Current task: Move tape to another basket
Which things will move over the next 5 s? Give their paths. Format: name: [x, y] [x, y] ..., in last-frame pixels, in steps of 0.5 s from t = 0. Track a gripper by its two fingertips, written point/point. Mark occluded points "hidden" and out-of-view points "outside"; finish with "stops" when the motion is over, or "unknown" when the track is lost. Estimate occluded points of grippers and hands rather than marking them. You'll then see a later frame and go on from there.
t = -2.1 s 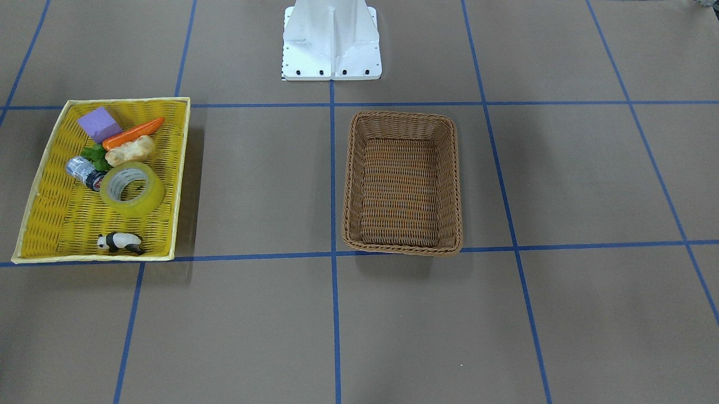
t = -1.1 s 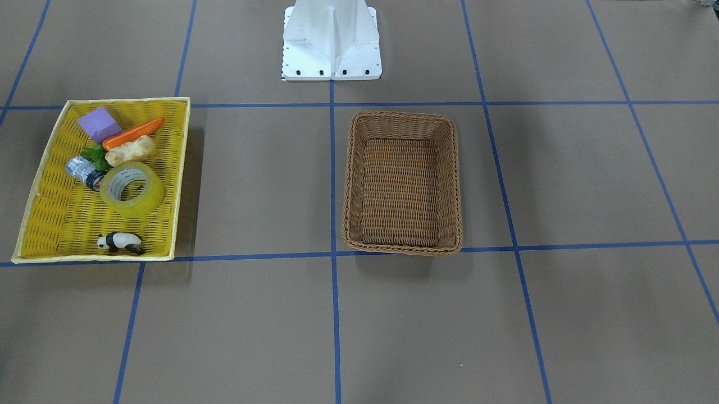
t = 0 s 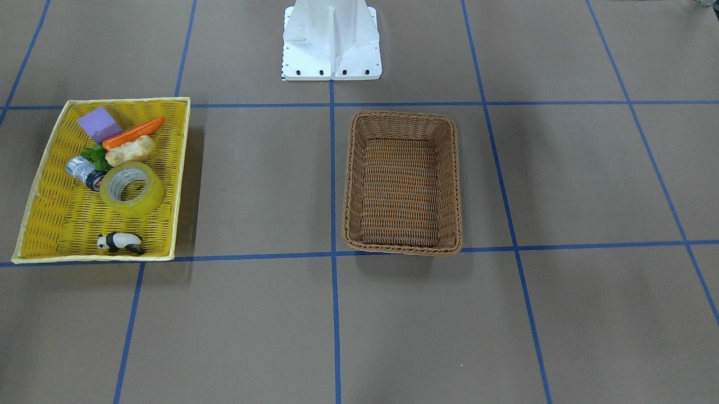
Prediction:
robot's right gripper: outside outside outside outside outside [19, 170]/outside [88, 171]/[42, 186] [116, 179]/[73, 195] [129, 182]/[90, 197] [131, 190]/[99, 203] [121, 195]/[112, 198]

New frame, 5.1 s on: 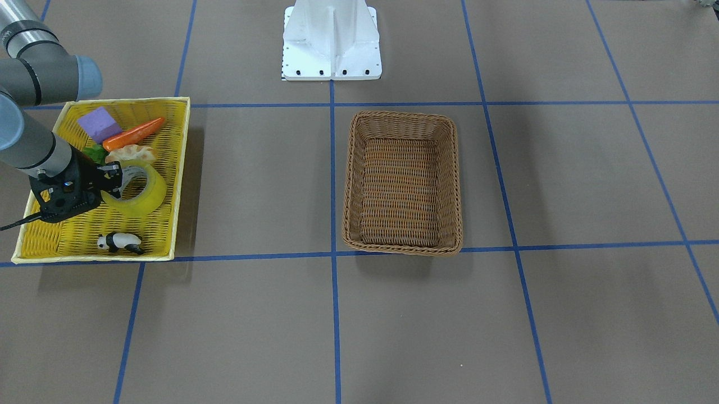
yellow tape roll: [135, 187] [171, 168] [208, 148] [248, 125] [292, 98] [303, 82] [313, 66] [324, 50] [328, 41] [332, 33] [333, 25]
toy croissant: [130, 157] [133, 163] [135, 169] stops
robot's left gripper: outside outside outside/[703, 164] [676, 180]/[644, 170] [592, 176]/[566, 163] [505, 150]/[480, 136] [419, 108]/[402, 87] [380, 72]/[369, 42] [352, 44]/[347, 9] [338, 25]/outside [337, 22]/outside
robot's right gripper: [121, 194]/[111, 197] [124, 182]/[115, 185] [170, 158]/[161, 161] [240, 125]/[232, 127] [279, 103]/[272, 106] [299, 94]/[292, 97] [308, 81]/[303, 84] [320, 58]/[317, 62] [327, 45]/[326, 48] [333, 36]/[332, 39] [337, 14]/[336, 17]

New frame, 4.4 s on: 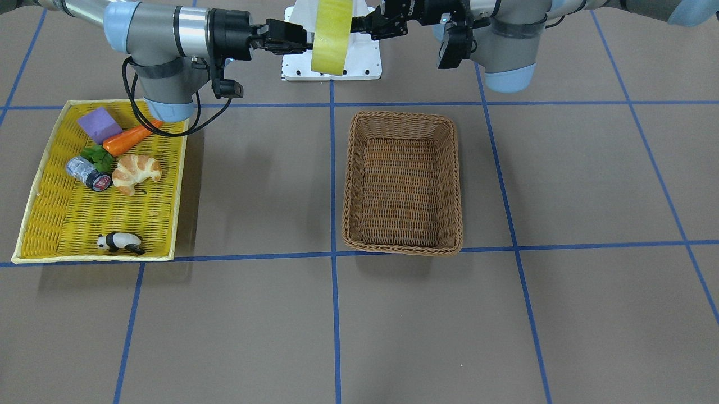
yellow tape roll: [331, 35] [333, 26] [334, 18] [334, 21] [334, 29] [339, 52] [353, 95] [383, 113] [412, 131] [424, 146] [430, 162]
robot's left gripper: [339, 26]/outside [337, 22]/outside [330, 16]/outside [325, 9]/outside [325, 12]/[324, 4] [327, 43]/[325, 35] [339, 86]/[333, 79] [367, 118]/[359, 114] [393, 134]/[384, 132] [417, 139]/[407, 138] [418, 160]/[408, 161]
robot's right gripper: [332, 40]/[331, 42] [337, 16]/[336, 19] [336, 14]/[335, 17] [330, 21]/[329, 27] [307, 29]/[309, 41] [261, 58]/[260, 80] [186, 112]/[177, 136] [109, 162]/[92, 185] [33, 192]/outside outside outside

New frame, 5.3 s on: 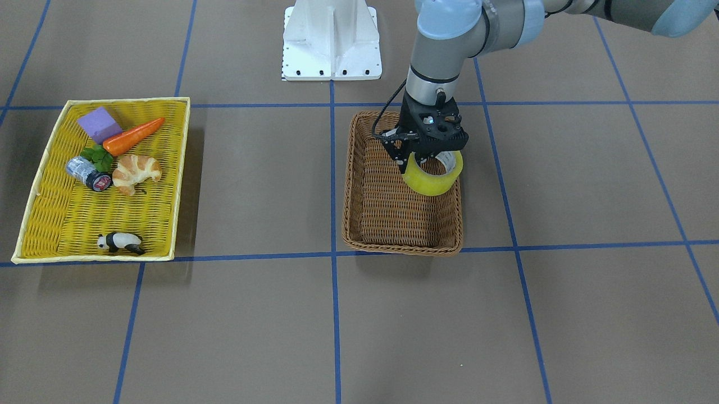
yellow tape roll: [433, 169] [429, 180] [425, 190] [420, 193] [415, 192] [408, 193] stops
robot's left gripper: [413, 172]/[403, 173] [409, 190]/[400, 191] [409, 196]/[400, 197] [403, 200]/[394, 201] [399, 198]/[390, 199] [403, 198]/[385, 200] [419, 190]/[379, 193] [483, 174]/[439, 171] [611, 174]/[562, 165] outside/[695, 164] outside/[718, 162]

